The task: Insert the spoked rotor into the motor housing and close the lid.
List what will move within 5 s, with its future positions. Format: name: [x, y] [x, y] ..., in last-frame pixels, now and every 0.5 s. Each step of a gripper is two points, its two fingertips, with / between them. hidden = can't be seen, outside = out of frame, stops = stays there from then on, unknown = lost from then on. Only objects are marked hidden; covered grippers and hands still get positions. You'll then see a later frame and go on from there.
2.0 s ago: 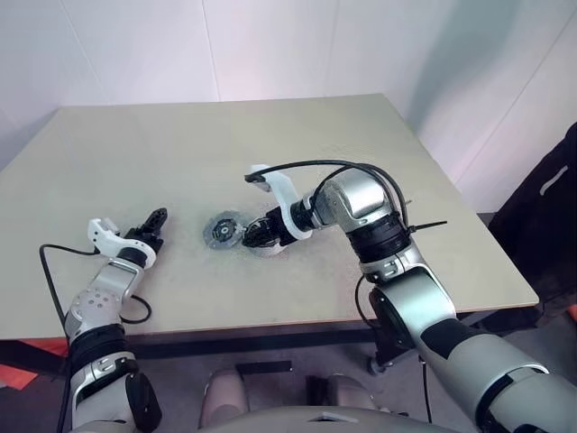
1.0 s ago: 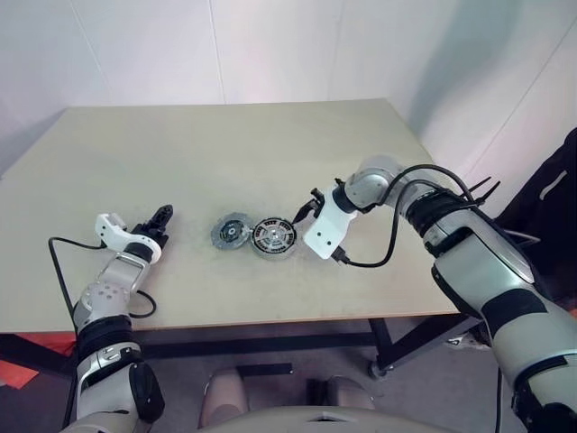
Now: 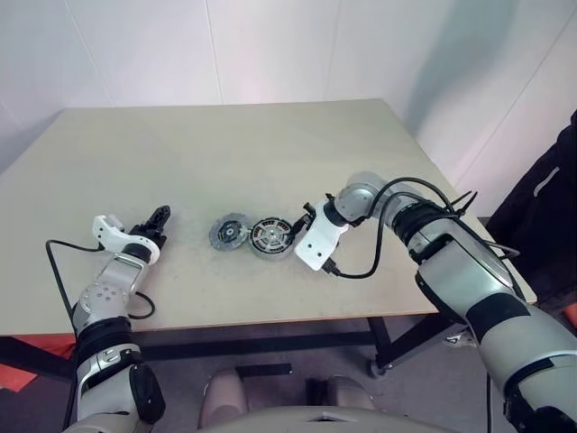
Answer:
spoked rotor: [271, 235] [273, 226] [266, 231] [258, 225] [258, 211] [257, 213] [254, 220] [251, 228] [249, 233] stops
round grey motor housing: [271, 239] [273, 228] [265, 235] [257, 229] [257, 215] [255, 216] [253, 223] [250, 231] [249, 237] stops
round grey hinged lid: [230, 232] [241, 211] [258, 214] [273, 207] hidden hidden hidden hidden [276, 214] stops
right gripper: [287, 238]/[302, 251] [288, 232]/[296, 246] [261, 242]/[268, 242] [243, 228]/[252, 234] [239, 207]/[250, 217] [222, 212]/[247, 219] [236, 216]/[261, 228] [254, 221]/[278, 238] [263, 224]/[286, 244] [261, 224]/[278, 244] [257, 235]/[273, 247]

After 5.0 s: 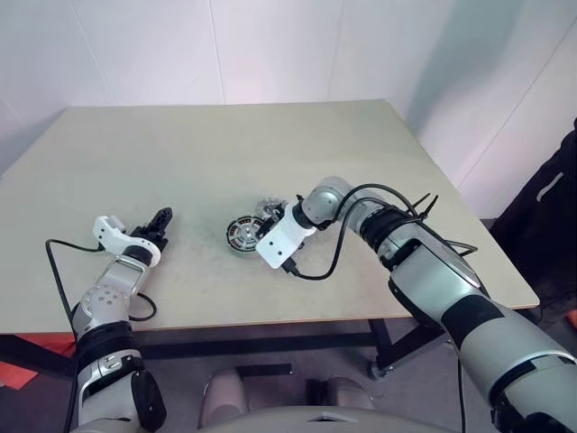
spoked rotor: [247, 234] [249, 227] [258, 229] [251, 227] [254, 227] [265, 227] [266, 228] [264, 228] [257, 226] [251, 227] [249, 222]
round grey motor housing: [247, 237] [248, 231] [258, 233] [251, 230] [254, 231] [265, 230] [266, 232] [264, 232] [257, 230] [251, 231] [250, 226]
round grey hinged lid: [274, 214] [277, 212] [301, 226] [293, 244] [297, 244] [307, 247] [308, 249] [306, 248] [298, 244] [291, 244] [288, 231]
left gripper: [170, 208]/[169, 216] [168, 210]/[166, 217] [173, 208]/[171, 216] [174, 209]/[172, 216] [179, 209]/[177, 216] [211, 202]/[209, 208] [253, 191]/[250, 197] [250, 170]/[247, 175] [243, 171]/[241, 177] [242, 173]/[239, 179] [237, 175]/[234, 180]
right gripper: [257, 235]/[273, 247] [262, 235]/[272, 246] [265, 246]/[262, 226] [246, 242]/[243, 221] [255, 205]/[262, 192] [325, 227]/[328, 233] [351, 264]/[354, 269] [324, 269]/[327, 274] [309, 251]/[316, 263] [297, 244]/[305, 258] [292, 228]/[300, 242]

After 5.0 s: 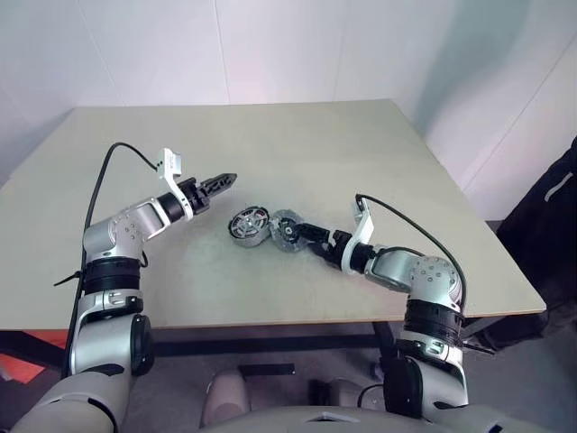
round grey hinged lid: [288, 231] [298, 232] [299, 231] [298, 227] [298, 224] [298, 221] [294, 219] [273, 207] [253, 224] stops
left gripper: [237, 175]/[234, 180] [245, 179]/[242, 184] [245, 182]/[243, 187] [241, 183]/[238, 189] [242, 183]/[239, 189] [233, 180]/[230, 185] [227, 180]/[225, 185] [223, 186]/[220, 191] [220, 183]/[217, 189] [219, 188]/[223, 194] [217, 195]/[229, 202]
right gripper: [292, 228]/[300, 242] [306, 245]/[310, 251] [297, 243]/[303, 252] [290, 224]/[300, 240] [297, 200]/[308, 226] [279, 197]/[297, 222] [274, 198]/[292, 221] [257, 188]/[277, 205] [248, 182]/[270, 198] [248, 195]/[258, 192] [244, 221]/[259, 206]

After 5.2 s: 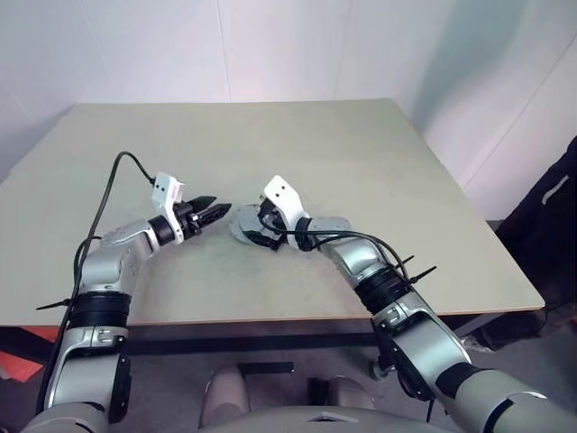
round grey motor housing: [252, 226] [255, 224] [259, 221] [263, 219] [263, 219] [263, 219] [264, 220] [267, 220] [268, 221] stops
round grey hinged lid: [252, 222] [255, 220] [259, 218] [263, 216] [263, 216] [263, 216] [264, 216] [267, 217] [268, 217] stops
left gripper: [216, 198]/[232, 205] [211, 200]/[227, 207] [207, 204]/[223, 210] [203, 207]/[219, 213] [203, 207]/[218, 212] [204, 207]/[219, 211] [204, 207]/[219, 212] [208, 209]/[223, 213] [215, 211]/[230, 214] [238, 211]/[246, 213] [250, 214]/[251, 220]
right gripper: [243, 232]/[260, 212] [244, 228]/[260, 210] [248, 224]/[264, 207] [252, 220]/[267, 204] [252, 221]/[267, 204] [252, 222]/[268, 205] [254, 222]/[269, 206] [256, 223]/[270, 206] [258, 224]/[272, 207] stops

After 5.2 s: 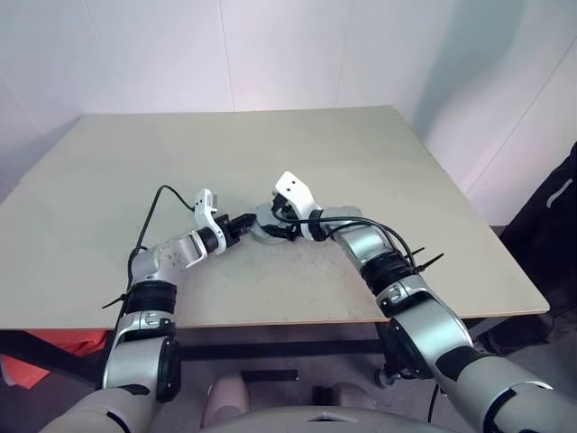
round grey motor housing: [272, 224] [280, 224] [286, 225] [287, 226] [287, 226] [280, 224] [280, 219] [280, 216] [279, 212] [274, 200] [269, 188]
round grey hinged lid: [272, 220] [280, 220] [286, 221] [287, 221] [287, 221] [280, 220] [280, 216] [280, 213] [279, 209] [274, 197] [269, 185]
left gripper: [255, 216]/[252, 223] [266, 222]/[263, 228] [272, 224]/[268, 229] [273, 223]/[270, 229] [274, 223]/[270, 229] [268, 221]/[264, 227] [263, 218]/[261, 225] [265, 216]/[261, 223] [265, 215]/[261, 221] [254, 196]/[253, 208] [243, 177]/[245, 195]
right gripper: [261, 226]/[275, 208] [269, 232]/[287, 208] [282, 227]/[303, 204] [305, 214]/[322, 220] [295, 219]/[312, 231] [282, 209]/[299, 228] [261, 215]/[278, 235] [267, 217]/[277, 233] [266, 213]/[277, 228] [261, 200]/[272, 217] [257, 188]/[266, 206]

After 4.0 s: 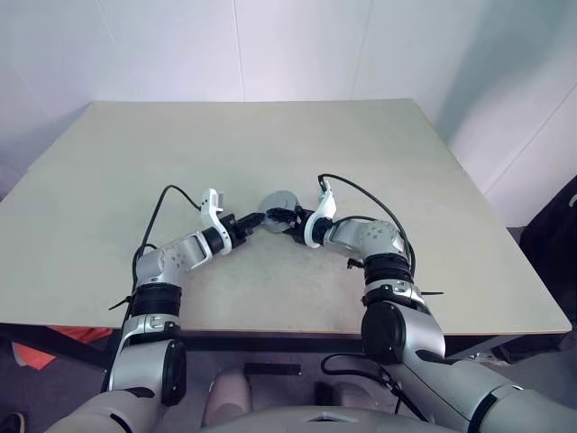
round grey motor housing: [279, 212] [274, 200] [269, 188] [266, 177] [265, 183] [263, 188] [235, 195] [199, 198] [182, 199] stops
round grey hinged lid: [279, 209] [274, 197] [269, 185] [266, 173] [265, 179] [263, 185] [235, 191] [199, 194] [182, 196] stops
left gripper: [265, 215]/[261, 221] [254, 196]/[253, 208] [243, 177]/[245, 195] [245, 164]/[245, 189] [256, 165]/[253, 186] [259, 169]/[255, 188] [230, 177]/[229, 196] [189, 178]/[191, 199] [159, 165]/[160, 187] [145, 148]/[145, 168] [191, 162]/[211, 165]
right gripper: [266, 213]/[277, 228] [261, 200]/[272, 217] [257, 188]/[266, 206] [253, 178]/[262, 197] [252, 184]/[261, 202] [254, 182]/[268, 204] [265, 179]/[281, 199] [269, 181]/[286, 198] [268, 186]/[285, 203] [266, 188]/[283, 204] [306, 176]/[333, 174]

